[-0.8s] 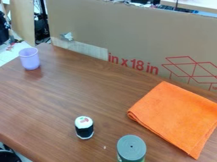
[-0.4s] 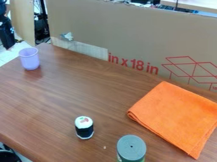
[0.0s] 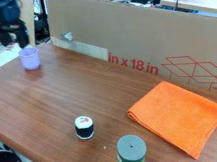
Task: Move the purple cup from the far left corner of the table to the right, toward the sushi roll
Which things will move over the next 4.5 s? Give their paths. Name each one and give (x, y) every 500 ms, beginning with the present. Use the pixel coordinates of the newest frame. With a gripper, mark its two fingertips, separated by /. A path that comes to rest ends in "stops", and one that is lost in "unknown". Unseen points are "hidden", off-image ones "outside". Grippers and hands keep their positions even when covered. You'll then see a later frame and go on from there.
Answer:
purple cup: (29, 59) (30, 58) (31, 58) (40, 56) (55, 52) (61, 64) (67, 75) stops
black robot gripper: (7, 45)/(24, 47) (18, 50)/(31, 53) (29, 55)/(37, 58) (43, 54)/(48, 58) (57, 51)/(62, 55) (64, 63)/(69, 67) (70, 75)/(75, 79) (65, 71)/(77, 74) (48, 53)/(66, 59) (51, 70)/(70, 77)

